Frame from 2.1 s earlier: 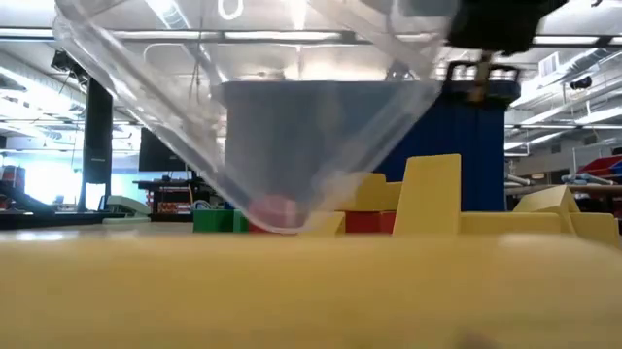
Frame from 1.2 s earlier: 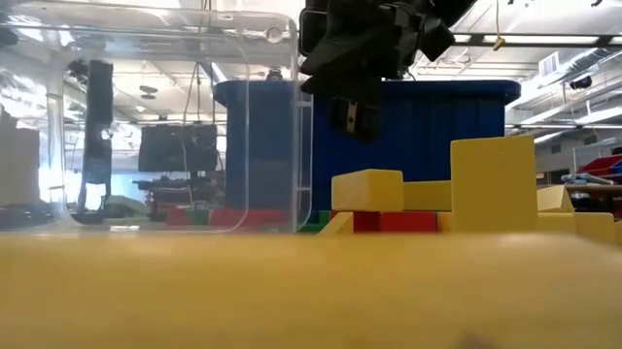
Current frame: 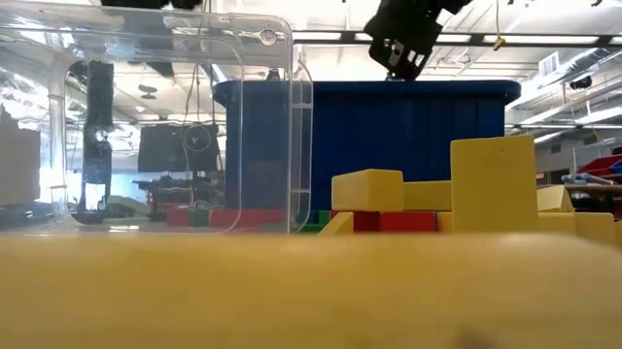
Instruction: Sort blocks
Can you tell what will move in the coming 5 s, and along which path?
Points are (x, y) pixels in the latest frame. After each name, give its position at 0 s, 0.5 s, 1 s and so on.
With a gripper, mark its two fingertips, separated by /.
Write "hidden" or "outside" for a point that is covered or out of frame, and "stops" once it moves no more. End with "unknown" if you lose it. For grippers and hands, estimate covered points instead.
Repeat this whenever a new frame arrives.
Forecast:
clear plastic box: (134, 118) (153, 100) (153, 100) (152, 99) (151, 96) (146, 77) (141, 44) (103, 85) (66, 127) (68, 132) (103, 131)
tall yellow block: (494, 194) (539, 193) (545, 193) stops
long yellow block: (367, 190) (375, 189) (375, 189) (375, 189) (377, 189) (410, 187) (416, 186) stops
robot's left gripper: (169, 75)/(163, 46) (180, 61)/(168, 26) (182, 54)/(172, 10) (172, 59)/(155, 1) (166, 42)/(155, 11) (158, 26)/(154, 15) outside outside (41, 45)/(44, 43) (91, 77)/(96, 76) (150, 84)/(155, 84)
robot's right gripper: outside/(369, 29) outside/(381, 27) outside/(381, 27) outside/(381, 27) outside/(383, 26) outside/(382, 26) outside/(391, 13) outside/(396, 6) stops

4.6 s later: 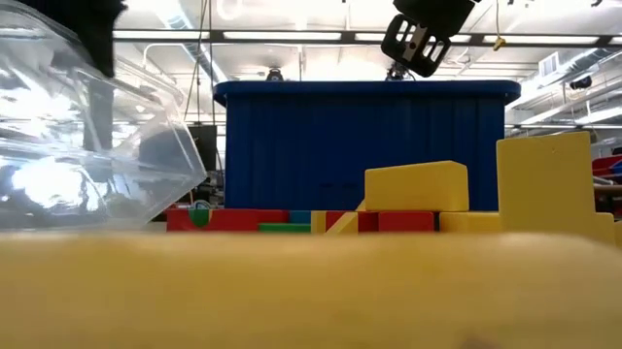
clear plastic box: (70, 131) (112, 132) (135, 146) (144, 164) (148, 173) stops
robot's left gripper: (105, 79)/(110, 79) (156, 83)/(160, 84) (178, 96)/(183, 96) (176, 126)/(181, 128) (172, 106)/(189, 109) (191, 68)/(201, 68) (202, 57)/(208, 47) (221, 42)/(230, 27) stops
robot's right gripper: outside/(399, 0) outside/(397, 2) outside/(394, 5) outside/(386, 17) outside/(384, 22) outside (440, 28)/(419, 66) (450, 147)/(441, 153) (476, 154)/(463, 162) (470, 145)/(458, 160) (447, 172)/(444, 180)

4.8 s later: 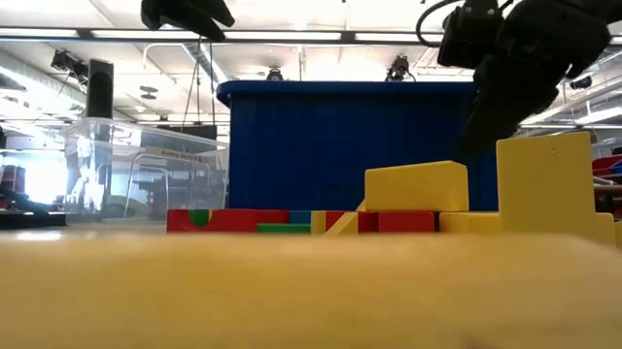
yellow rectangular block: hidden hidden hidden hidden hidden (430, 117) (412, 61) (412, 68) hidden hidden hidden
robot's left gripper: (225, 39)/(234, 25) (226, 38)/(234, 24) (229, 37)/(238, 23) (230, 37)/(239, 23) (230, 37)/(239, 23) (231, 36)/(240, 22) (232, 34)/(242, 19) (234, 32)/(244, 16) (235, 30)/(246, 14) (239, 26)/(249, 8) (249, 11)/outside
robot's right gripper: (459, 152)/(451, 165) (446, 183)/(443, 186) (430, 198)/(432, 198) (429, 229)/(432, 227) (436, 230)/(437, 230) (406, 122)/(406, 131) (388, 57)/(392, 69) (398, 82)/(405, 87) (421, 110)/(429, 113) (415, 124)/(424, 127) (404, 111)/(420, 117)

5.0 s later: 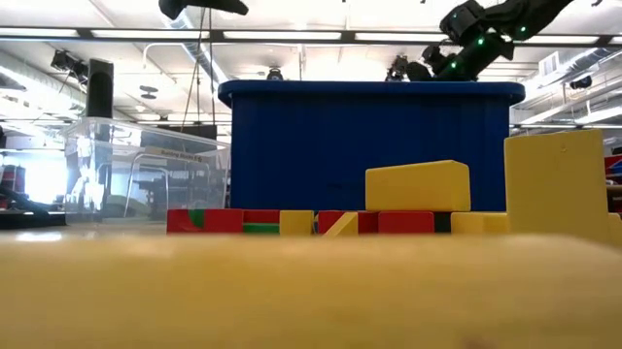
long yellow block: (418, 186) (418, 186) (418, 186) (418, 186) (418, 186) (418, 186) (401, 187) stops
yellow triangular block: (597, 230) (597, 230) (597, 230) (597, 230) (597, 230) (597, 230) (610, 233) stops
yellow wedge block: (344, 225) (344, 225) (344, 225) (344, 225) (344, 225) (344, 225) (325, 225) (320, 225) stops
robot's left gripper: (249, 11)/outside (251, 7)/outside (251, 7)/outside (252, 5)/outside (253, 5)/outside (253, 4)/outside outside stops
robot's right gripper: (404, 111)/(420, 117) (393, 78)/(405, 87) (387, 31)/(390, 50) outside/(475, 24) (608, 149)/(531, 159) (576, 210)/(508, 210) (542, 211)/(513, 210) (527, 203)/(521, 203) (589, 189)/(523, 195) (577, 213)/(518, 217) (555, 241)/(517, 237)

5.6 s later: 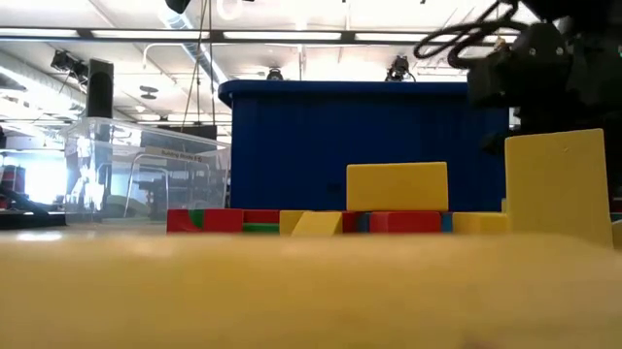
small yellow block: (527, 218) (518, 155) (445, 29) (423, 39) hidden hidden hidden hidden hidden hidden hidden
robot's right gripper: (554, 234)/(530, 232) (542, 167)/(517, 170) (449, 37)/(441, 49) (417, 39)/(423, 46) (416, 108)/(424, 110) (422, 116)/(430, 118) (421, 116)/(429, 118) (421, 116)/(429, 118) (418, 115)/(431, 117) (447, 65)/(449, 78) (561, 29)/(537, 67)

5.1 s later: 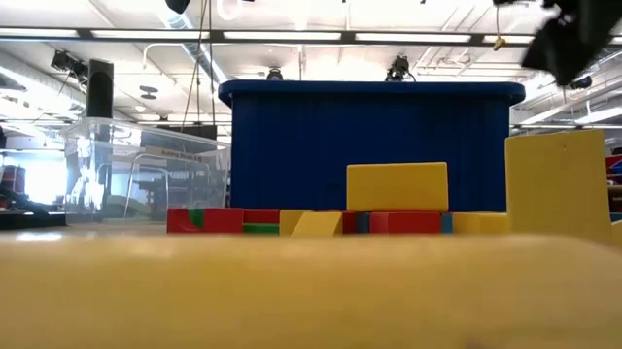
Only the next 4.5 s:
yellow triangular block: (610, 233) (610, 233) hidden hidden hidden hidden (414, 5) (397, 12) hidden hidden
robot's right gripper: (594, 47)/(566, 86) outside (618, 254)/(612, 249) (604, 259)/(597, 254) (607, 218)/(600, 218) (548, 107)/(542, 124) (437, 3)/(436, 28) outside/(386, 15) (408, 81)/(415, 83) (414, 118)/(424, 119)

